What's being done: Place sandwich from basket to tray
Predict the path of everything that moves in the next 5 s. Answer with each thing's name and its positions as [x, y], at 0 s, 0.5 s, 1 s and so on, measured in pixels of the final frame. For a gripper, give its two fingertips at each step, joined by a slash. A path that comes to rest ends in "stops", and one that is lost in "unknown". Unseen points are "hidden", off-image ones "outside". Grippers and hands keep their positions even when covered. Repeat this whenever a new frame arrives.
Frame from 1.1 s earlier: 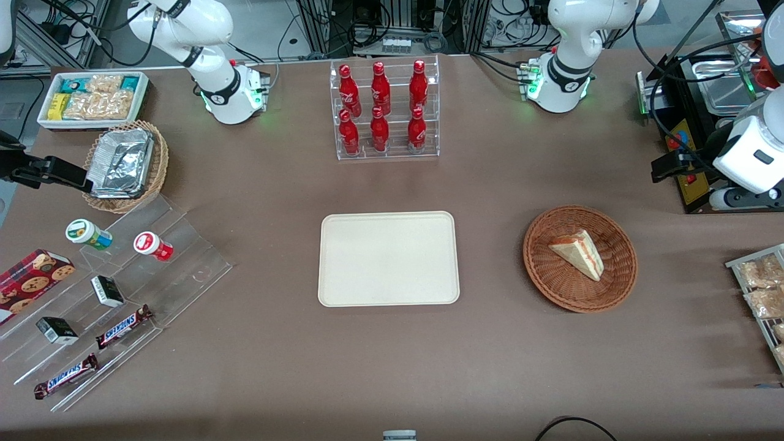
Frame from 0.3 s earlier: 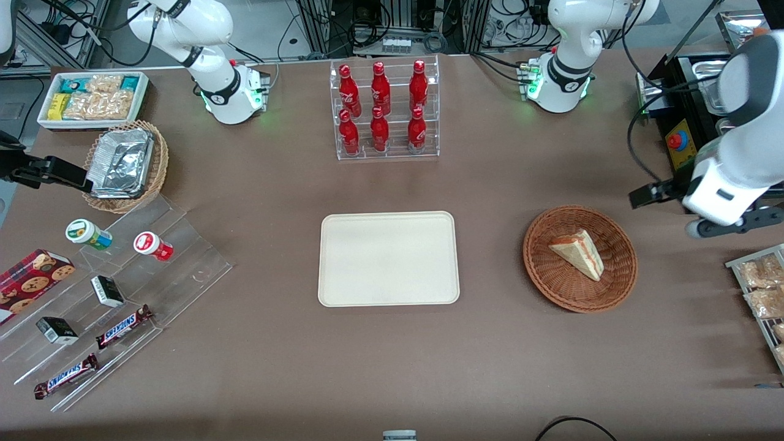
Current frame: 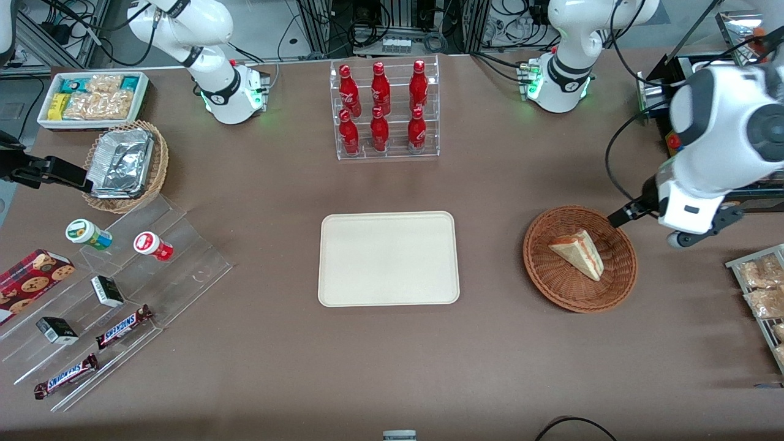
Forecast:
triangular sandwich: [579, 252] [579, 252] [579, 252] [579, 252] [582, 255] [585, 258] [544, 241] [467, 236] [400, 241] [398, 258] [392, 258]
gripper: [614, 222]/[649, 204] [587, 241]/[607, 215] [576, 249]/[593, 224] [570, 254]/[588, 230] [570, 251]/[582, 235] [580, 250]/[584, 245] [538, 226]/[543, 223] [462, 213]/[467, 211] [400, 219]/[405, 219] [395, 243]/[400, 243] [386, 244]/[400, 243]

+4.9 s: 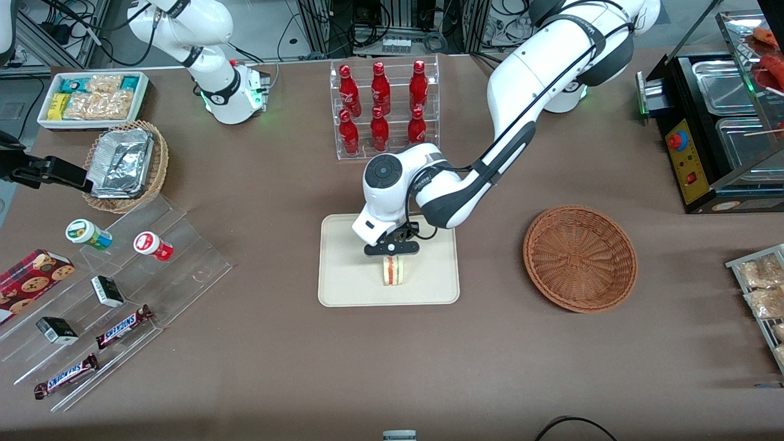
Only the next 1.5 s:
gripper: [389, 244]/[397, 243] [378, 245]/[409, 242] [409, 226]/[446, 212] [495, 215]/[538, 202]

